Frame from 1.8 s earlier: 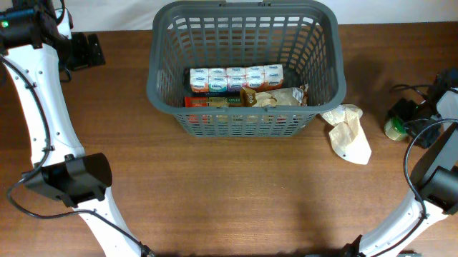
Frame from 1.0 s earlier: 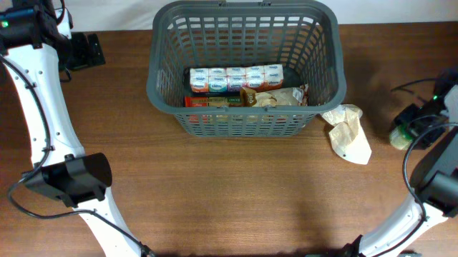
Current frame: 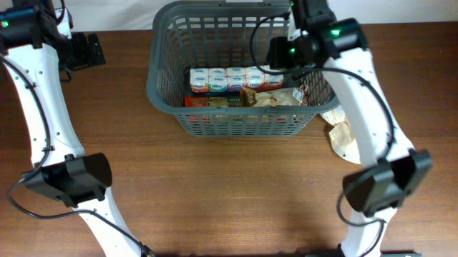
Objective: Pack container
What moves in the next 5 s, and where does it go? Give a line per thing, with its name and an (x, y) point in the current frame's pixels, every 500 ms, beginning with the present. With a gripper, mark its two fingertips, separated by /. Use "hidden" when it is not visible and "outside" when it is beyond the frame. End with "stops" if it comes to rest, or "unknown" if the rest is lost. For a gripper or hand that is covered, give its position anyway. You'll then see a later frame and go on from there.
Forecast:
crumpled beige pouch: (348, 133) (348, 133) (348, 133) (348, 133) (348, 133) (348, 135) (355, 125) (374, 95) (376, 63) (303, 31) (241, 59)
robot's right gripper: (271, 60)/(294, 60) (232, 86)/(253, 83) (255, 68)/(292, 59) (414, 17)/outside (383, 83)/(419, 98) (348, 117)/(376, 128) (347, 138)/(353, 140) (353, 135)/(353, 135) (397, 57)/(397, 57) (291, 22)/(292, 22) (249, 69)/(249, 69)

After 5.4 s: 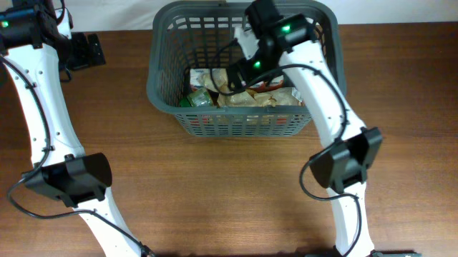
robot's right gripper: (233, 88)/(263, 75) (306, 42)/(352, 28) (455, 141)/outside (425, 204)/outside (336, 112)/(384, 109) (343, 73)/(394, 72) (374, 106)/(425, 110) (344, 141)/(387, 138) (327, 152)/(366, 149) stops

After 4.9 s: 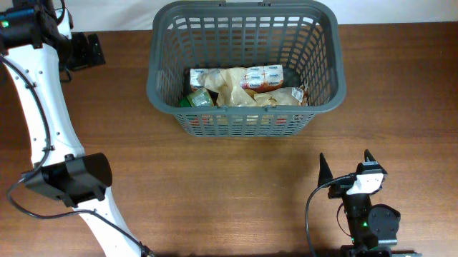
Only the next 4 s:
robot's left gripper: (56, 69)/(97, 58) (57, 69)/(98, 58) (55, 111)/(105, 100) (41, 118)/(99, 107) (80, 159)/(128, 151) (102, 153)/(145, 149) (109, 155)/(149, 152) (115, 161)/(154, 157) (115, 161)/(154, 157)

